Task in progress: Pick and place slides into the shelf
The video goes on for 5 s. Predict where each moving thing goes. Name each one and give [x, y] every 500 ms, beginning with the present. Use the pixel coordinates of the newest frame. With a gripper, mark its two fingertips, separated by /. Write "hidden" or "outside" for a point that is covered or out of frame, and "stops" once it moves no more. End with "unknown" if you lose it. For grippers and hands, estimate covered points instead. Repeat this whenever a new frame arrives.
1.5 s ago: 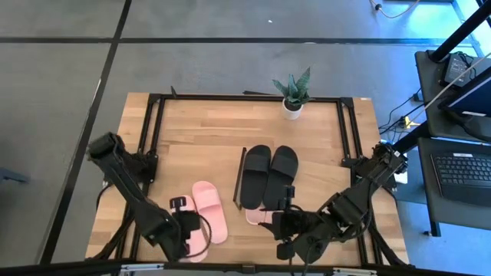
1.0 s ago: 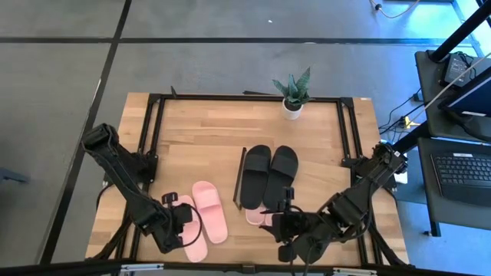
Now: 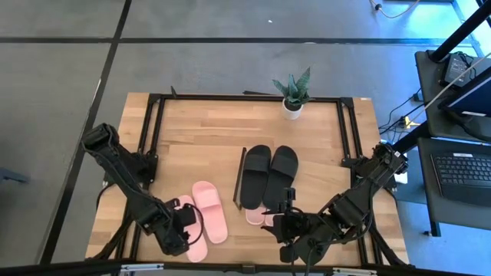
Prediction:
pink slide: [189, 228] [187, 223] [184, 218] [182, 216] [183, 221] [186, 235] [190, 249] [202, 250] [223, 221] [236, 192] [240, 181]
robot's left gripper: [187, 225]/[189, 236] [183, 215]/[185, 224] [177, 209]/[180, 219] [170, 205]/[173, 213] [169, 203]/[172, 210] [171, 209]/[172, 209] [174, 234]/[174, 235] [205, 228]/[205, 229] [221, 205]/[221, 205] [236, 170]/[236, 170] [238, 162]/[238, 162]
robot's right gripper: [262, 226]/[262, 214] [262, 226]/[262, 214] [262, 226]/[263, 214] [263, 225]/[263, 213] [263, 225]/[263, 213] [263, 225]/[263, 213] [266, 235]/[266, 223] [266, 246]/[264, 233] [268, 255]/[264, 233] [256, 232]/[255, 209] [245, 219]/[242, 201]

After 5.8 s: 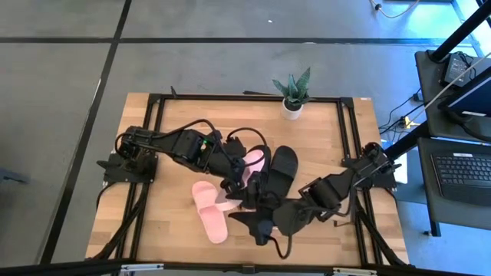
pink slide: [240, 181] [240, 181] [240, 183] [240, 186] [252, 206] [277, 247] [290, 269] [292, 265] [294, 254] [298, 246] [301, 243]
robot's left gripper: [238, 162]/[238, 162] [238, 162]/[238, 162] [237, 162]/[238, 164] [235, 161]/[238, 170] [220, 158]/[224, 171] [211, 174]/[213, 188] [211, 176]/[213, 190] [210, 177]/[212, 191] [206, 185]/[207, 200] stops
robot's right gripper: [229, 213]/[226, 196] [230, 215]/[226, 199] [230, 209]/[228, 202] [231, 213]/[230, 207] [239, 223]/[238, 218] outside/[278, 274] outside outside outside [296, 274]/[293, 272] [297, 274]/[294, 271]

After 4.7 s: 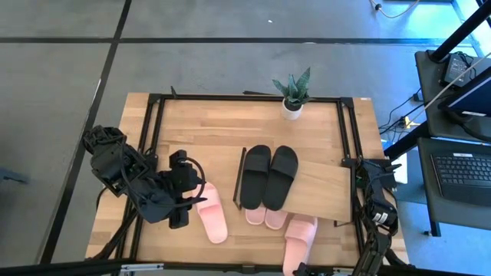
pink slide: [300, 244] [302, 243] [303, 242] [303, 243] [302, 244] [302, 244] [302, 242] [305, 236] [307, 230] [308, 223] [305, 215]
robot's left gripper: [206, 185]/[207, 200] [206, 185]/[207, 199] [206, 185]/[207, 199] [209, 189]/[209, 204] [235, 270]/outside outside outside outside outside stops
robot's right gripper: [296, 274]/[294, 271] [298, 274]/[294, 269] [302, 274]/[296, 267] outside/[302, 271] outside outside outside outside/[296, 271] [297, 270]/[297, 269] [300, 249]/[300, 249] [296, 240]/[296, 239]

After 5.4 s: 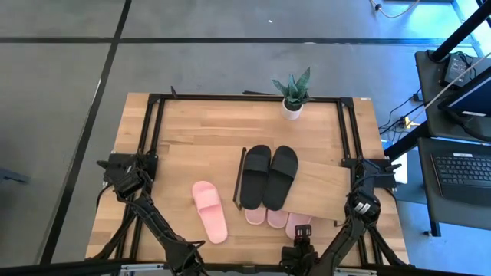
pink slide: [304, 209] [305, 207] [305, 205] [305, 202] [305, 201] [306, 200] stops
robot's right gripper: [296, 237]/[296, 237] [297, 235]/[297, 235] [300, 233]/[300, 233] [299, 228]/[299, 228] [300, 228]/[300, 227] [303, 229]/[303, 229] [301, 228]/[301, 228] [298, 227]/[298, 227] [297, 226]/[297, 225] [297, 227]/[297, 224] [295, 234]/[295, 224]

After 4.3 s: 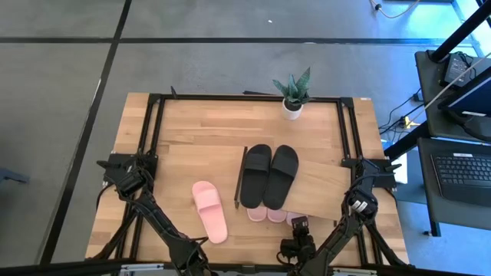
robot's left gripper: outside outside outside outside outside outside outside outside outside [224, 253]/[224, 261] [228, 246]/[229, 253]
robot's right gripper: [297, 226]/[297, 225] [297, 229]/[297, 222] [289, 251]/[289, 239] outside/[284, 269] outside/[300, 261] outside/[291, 263] outside/[285, 270] outside outside/[297, 266] [314, 262]/[306, 248] [312, 259]/[305, 245]

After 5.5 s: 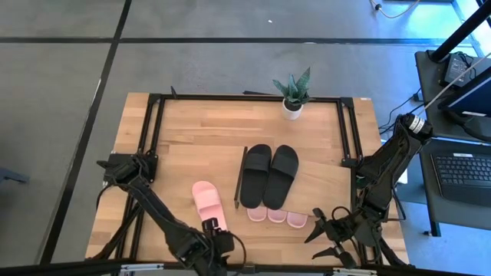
pink slide: [209, 212] [209, 212] [209, 212] [210, 213] [209, 217] [206, 232] [203, 247] [218, 254] [251, 266] [266, 252] [265, 255]
robot's left gripper: [227, 241]/[229, 255] [219, 234]/[222, 247] [219, 234]/[221, 246] [221, 234]/[222, 245] [222, 241]/[223, 243] [212, 260]/[212, 260] [207, 264]/[207, 264] outside outside outside outside
robot's right gripper: [312, 258]/[305, 244] [311, 255]/[304, 242] [309, 253]/[303, 239] [309, 253]/[303, 239] [309, 253]/[303, 239] [309, 253]/[303, 239] [307, 251]/[301, 238] [301, 246]/[298, 234] [301, 251]/[296, 240] [303, 250]/[296, 240] [308, 257]/[301, 247]

